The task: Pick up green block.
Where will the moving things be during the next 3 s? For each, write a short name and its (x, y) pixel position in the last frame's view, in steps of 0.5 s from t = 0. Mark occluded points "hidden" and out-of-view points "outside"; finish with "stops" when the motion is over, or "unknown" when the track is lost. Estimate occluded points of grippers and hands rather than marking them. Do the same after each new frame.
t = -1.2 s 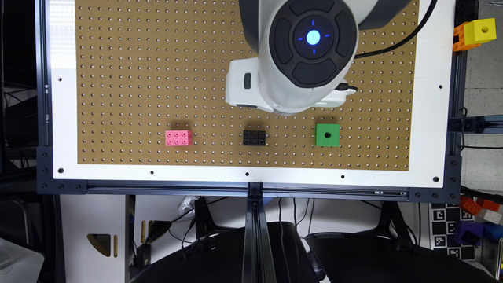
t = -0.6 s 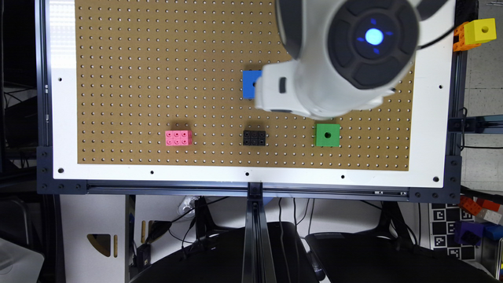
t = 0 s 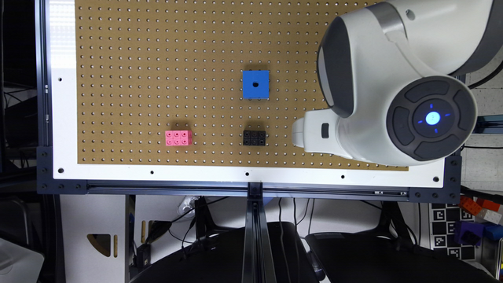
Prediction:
gripper: (209, 138) (214, 157) (214, 181) (212, 183) (213, 189) (211, 188) (209, 173)

